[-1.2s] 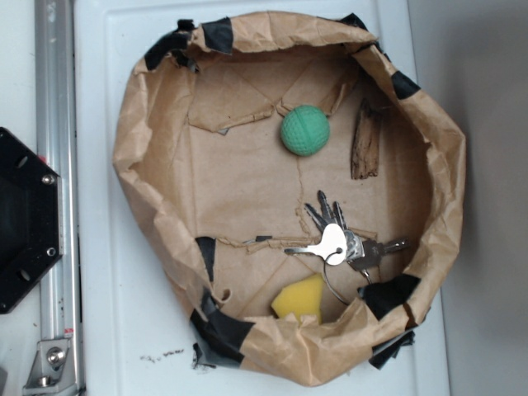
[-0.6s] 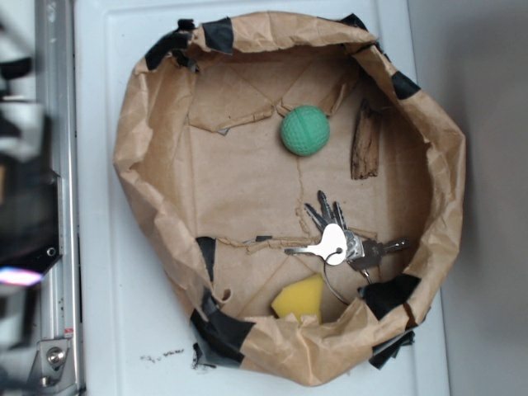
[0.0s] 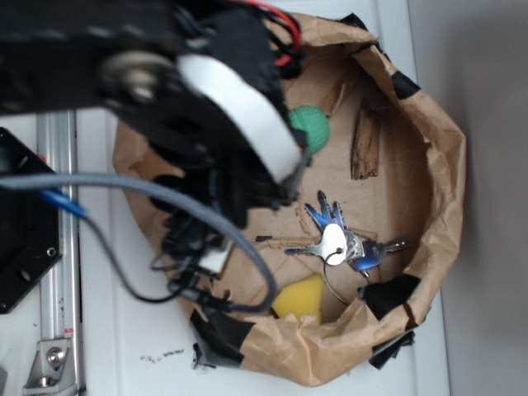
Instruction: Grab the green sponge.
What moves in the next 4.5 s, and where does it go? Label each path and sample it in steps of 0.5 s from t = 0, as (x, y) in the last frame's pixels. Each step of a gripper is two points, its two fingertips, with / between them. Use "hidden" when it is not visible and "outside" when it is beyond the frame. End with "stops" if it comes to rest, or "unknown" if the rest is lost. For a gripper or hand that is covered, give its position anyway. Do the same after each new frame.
yellow and green sponge: (299, 302) (299, 303) (299, 308) (296, 312) (292, 313) (295, 311) (304, 315) (313, 318) (318, 267) (318, 177)
black robot gripper: (216, 194)/(268, 177) (279, 237)/(334, 220) (271, 267)/(332, 250) (270, 282)/(333, 269) (272, 282)/(332, 276) (274, 279)/(332, 276) (285, 290)/(329, 283) (298, 300)/(327, 288) (300, 256)/(328, 245) (299, 175)/(328, 161)

